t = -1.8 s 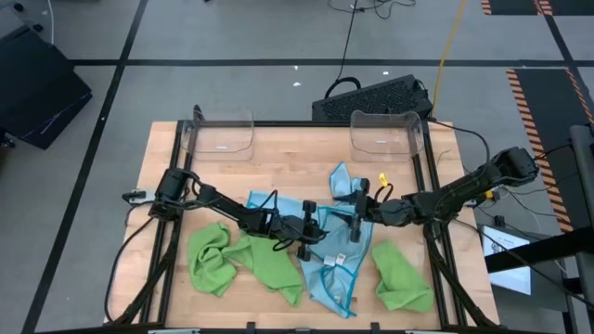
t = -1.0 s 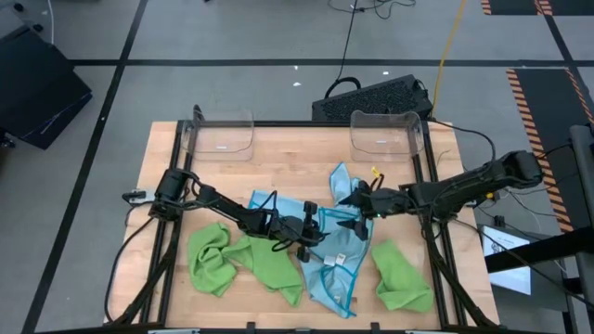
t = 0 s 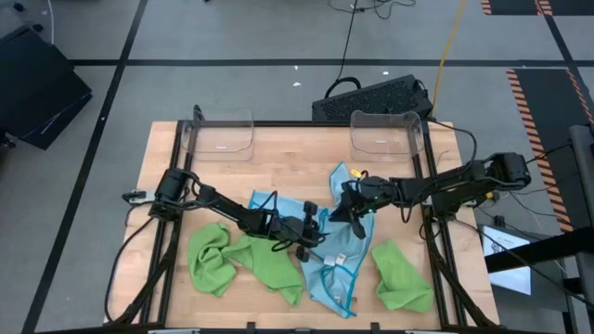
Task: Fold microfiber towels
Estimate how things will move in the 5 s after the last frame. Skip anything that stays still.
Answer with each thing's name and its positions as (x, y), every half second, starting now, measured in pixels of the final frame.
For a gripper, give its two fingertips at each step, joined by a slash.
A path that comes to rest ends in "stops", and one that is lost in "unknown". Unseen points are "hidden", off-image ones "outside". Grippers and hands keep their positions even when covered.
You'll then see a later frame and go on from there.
blue microfiber towel: (300, 216) (299, 215) (298, 214) (294, 216) (294, 216) (300, 216) (300, 216) (301, 207) (314, 167) (313, 160) (301, 146)
robot's left gripper: (330, 231)/(329, 232) (327, 215)/(327, 223) (330, 206)/(334, 223) (333, 206)/(335, 216) (335, 213)/(335, 214) (331, 219)/(331, 219) (331, 216)/(331, 216) (324, 196)/(324, 197) (299, 132)/(300, 132) (292, 140)/(292, 141) (284, 97)/(284, 98)
robot's right gripper: (328, 219)/(328, 218) (334, 214)/(334, 214) (334, 215)/(334, 215) (334, 213)/(334, 213) (334, 215)/(334, 213) (351, 218)/(352, 201) (354, 222)/(353, 210) (346, 200)/(346, 200) (349, 129)/(349, 129) (334, 139)/(334, 139) (329, 103)/(329, 103)

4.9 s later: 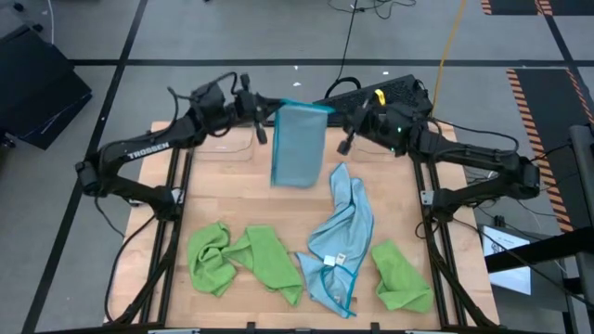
blue microfiber towel: (300, 144) (305, 156) (305, 185) (305, 194) (305, 194) (305, 194) (306, 192) stops
robot's left gripper: (284, 99)/(284, 99) (286, 140)/(286, 141) (285, 205)/(284, 205) (285, 192)/(285, 192) (287, 178)/(287, 179) (288, 174)/(289, 176) (286, 167)/(288, 172) (294, 165)/(296, 170) (292, 156)/(300, 165) (291, 158)/(300, 165) (293, 163)/(299, 167)
robot's right gripper: (330, 106)/(330, 106) (329, 145)/(329, 145) (330, 204)/(330, 204) (328, 194)/(328, 194) (328, 180)/(328, 180) (327, 175)/(327, 175) (326, 171)/(330, 162) (328, 182)/(334, 169) (329, 176)/(334, 165) stops

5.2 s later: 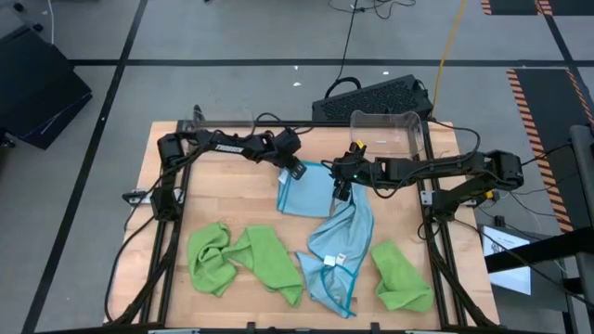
robot's left gripper: (295, 164)/(297, 166) (299, 167)/(299, 167) (303, 178)/(303, 178) (304, 183)/(304, 183) (304, 187)/(305, 187) (304, 191)/(304, 191) (300, 195)/(300, 195) (291, 199)/(291, 199) (287, 190)/(287, 190) (288, 191)/(288, 191) (286, 179)/(286, 180)
robot's right gripper: (330, 173)/(334, 161) (332, 175)/(336, 164) (326, 174)/(331, 160) (328, 176)/(331, 161) (329, 177)/(330, 165) (331, 174)/(331, 173) (327, 181)/(327, 181) (324, 191)/(324, 191) (327, 188)/(327, 188) (327, 184)/(327, 184) (328, 174)/(328, 174)

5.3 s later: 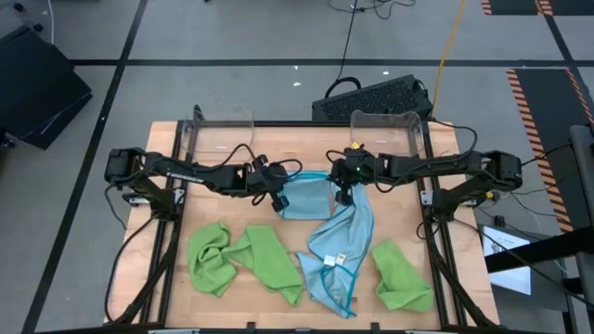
robot's left gripper: (286, 180)/(286, 181) (285, 174)/(285, 174) (282, 166)/(287, 173) (285, 172)/(289, 181) (287, 201)/(289, 215) (288, 208)/(287, 222) (288, 209)/(287, 222) (285, 208)/(285, 209) (287, 198)/(287, 199) (286, 192)/(286, 193) (287, 192)/(287, 192)
robot's right gripper: (326, 178)/(326, 178) (325, 174)/(326, 174) (325, 171)/(328, 164) (325, 180)/(329, 168) (321, 204)/(322, 192) (320, 205)/(322, 194) (320, 205)/(322, 193) (320, 207)/(322, 195) (322, 217)/(322, 204) (314, 222)/(316, 209) (313, 217)/(316, 206)

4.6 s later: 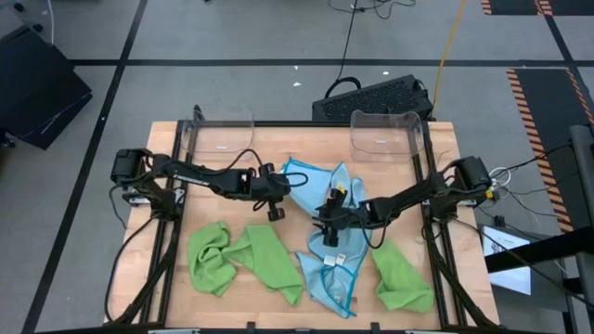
robot's left gripper: (286, 192)/(286, 192) (287, 192)/(287, 192) (286, 210)/(286, 210) (290, 187)/(290, 188) (290, 176)/(290, 176) (293, 170)/(294, 173) (292, 163)/(295, 173) (288, 169)/(291, 179) (292, 158)/(293, 173) (290, 164)/(290, 173) (287, 176)/(287, 177)
robot's right gripper: (313, 224)/(315, 210) (312, 216)/(314, 208) (315, 220)/(315, 219) (322, 205)/(322, 204) (324, 192)/(324, 191) (324, 188)/(326, 185) (322, 192)/(326, 182) (322, 204)/(323, 193) (327, 207)/(328, 196) (335, 210)/(335, 199) (334, 210)/(335, 199)

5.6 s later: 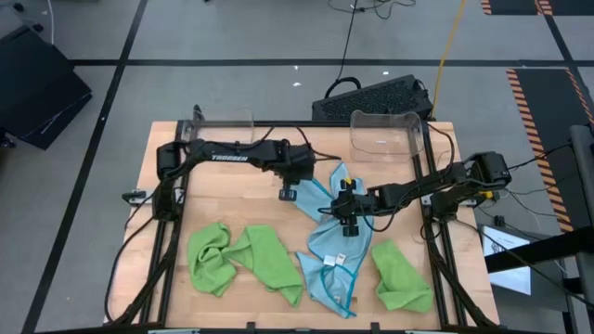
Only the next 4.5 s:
robot's left gripper: (297, 178)/(297, 178) (306, 171)/(306, 171) (302, 174)/(302, 174) (298, 175)/(298, 175) (292, 185)/(292, 185) (293, 178)/(293, 178) (303, 181)/(303, 181) (313, 181)/(312, 181) (316, 182)/(316, 184) (315, 174)/(314, 186)
robot's right gripper: (333, 214)/(333, 203) (330, 207)/(332, 196) (325, 188)/(326, 186) (323, 189)/(323, 189) (308, 204)/(308, 204) (316, 196)/(316, 196) (315, 198)/(315, 198) (314, 198)/(314, 198) (318, 195)/(318, 195) (336, 188)/(336, 188)

